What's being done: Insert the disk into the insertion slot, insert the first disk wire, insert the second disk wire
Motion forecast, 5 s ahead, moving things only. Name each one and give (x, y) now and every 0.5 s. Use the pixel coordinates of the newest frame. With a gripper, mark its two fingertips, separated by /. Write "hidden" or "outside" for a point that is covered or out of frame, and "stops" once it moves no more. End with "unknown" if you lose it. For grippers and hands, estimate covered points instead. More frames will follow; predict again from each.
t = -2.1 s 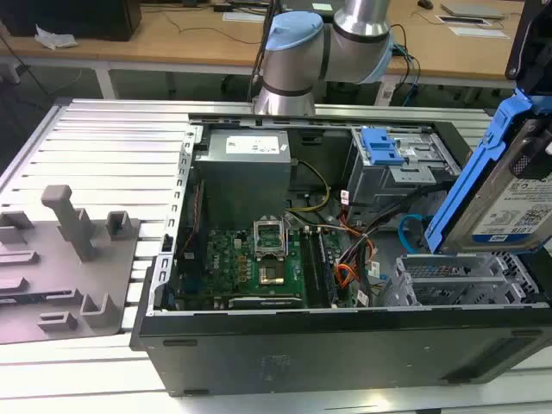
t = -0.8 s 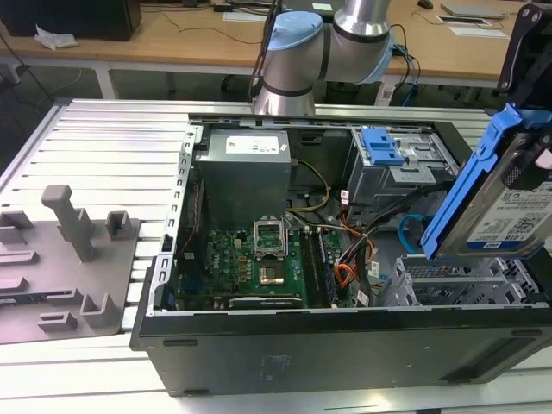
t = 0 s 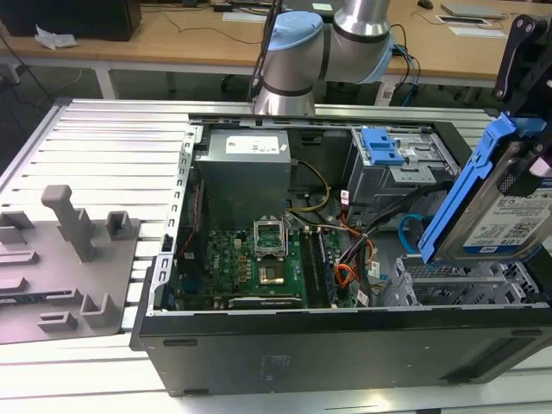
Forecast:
hard disk in blue caddy: (511, 198) (509, 199) (507, 202) (506, 205) (504, 208) (501, 212) (498, 218) (495, 221) (492, 224) (489, 227) (486, 231)
black two-finger gripper: (515, 193)/(508, 173) (513, 196)/(506, 176) (511, 199)/(504, 179) (509, 201)/(502, 181) (507, 204)/(500, 184) (504, 209)/(497, 189) (499, 215)/(492, 195) (495, 218)/(489, 198) (491, 220)/(485, 200) (487, 222)/(481, 202) (482, 227)/(476, 207)

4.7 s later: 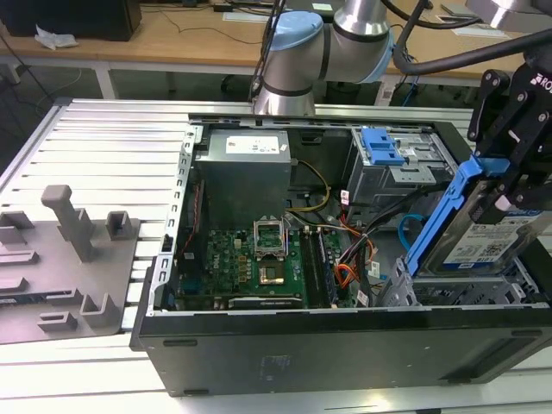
hard disk in blue caddy: (488, 228) (484, 234) (480, 239) (476, 244) (457, 265) (438, 285) stops
black two-finger gripper: (486, 223)/(480, 203) (480, 229)/(474, 209) (475, 236)/(469, 216) (471, 241)/(465, 222) (471, 243)/(458, 216) (471, 245)/(450, 210) (466, 238)/(454, 216) (464, 232)/(458, 222) (471, 233)/(466, 224) (472, 240)/(467, 231) (471, 245)/(465, 236)

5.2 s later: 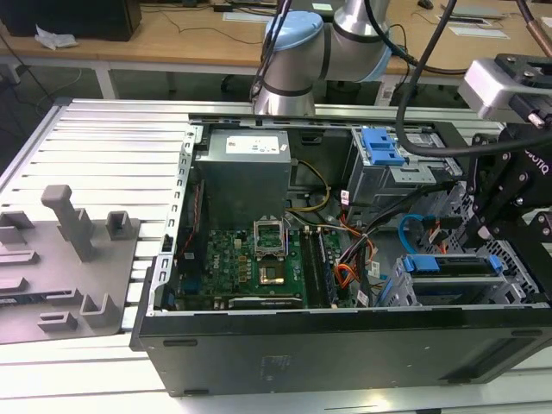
black two-finger gripper: (470, 247)/(465, 238) (468, 250)/(463, 241) (468, 250)/(463, 241) (468, 250)/(463, 241) (471, 255)/(461, 237) (476, 257)/(464, 235) (482, 255)/(469, 233) (483, 243)/(470, 223) (478, 237)/(466, 217) (470, 233)/(459, 214) (461, 230)/(451, 211)

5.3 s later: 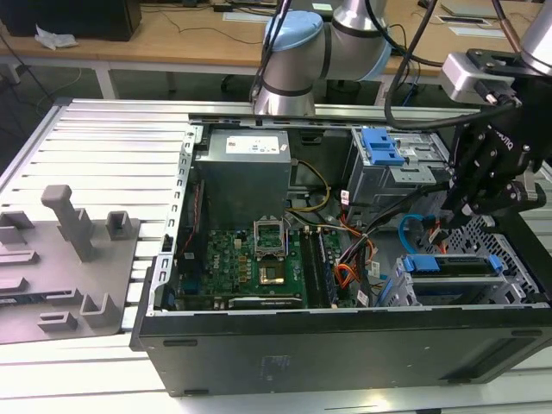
red-orange power wire with black connector: (441, 233) (440, 233) (440, 233) (440, 233) (442, 235) (447, 239) (452, 244) stops
black two-finger gripper: (456, 228)/(447, 209) (454, 228)/(446, 212) (452, 228)/(446, 215) (450, 228)/(445, 219) (452, 233)/(448, 225) (461, 243)/(457, 235) (469, 254)/(465, 246) (473, 259)/(468, 251) stops

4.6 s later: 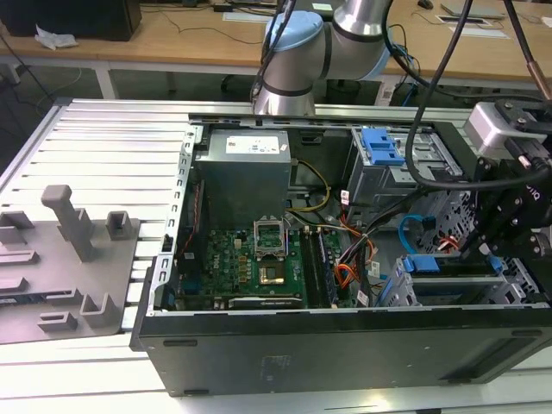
black two-finger gripper: (471, 261)/(467, 254) (470, 262)/(466, 255) (471, 261)/(467, 254) (474, 257)/(469, 249) (476, 253)/(472, 245) (479, 248)/(474, 241) (480, 245)/(475, 237) (472, 246)/(467, 238) (465, 245)/(461, 237) stops

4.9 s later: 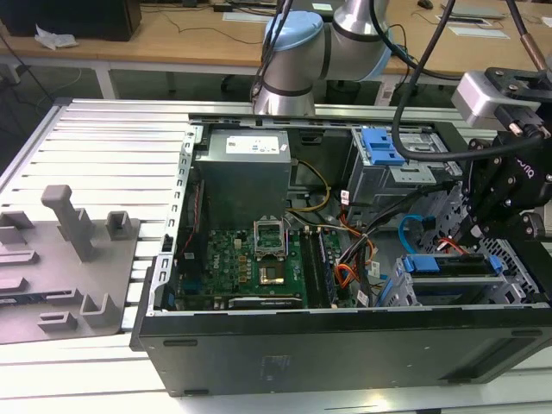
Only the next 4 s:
black two-finger gripper: (464, 245)/(460, 237) (461, 242)/(454, 229) (458, 240)/(448, 221) (452, 238)/(441, 217) (444, 237)/(434, 216) (436, 236)/(427, 215) (430, 234)/(421, 215) (429, 233)/(422, 217) (427, 231)/(423, 220)

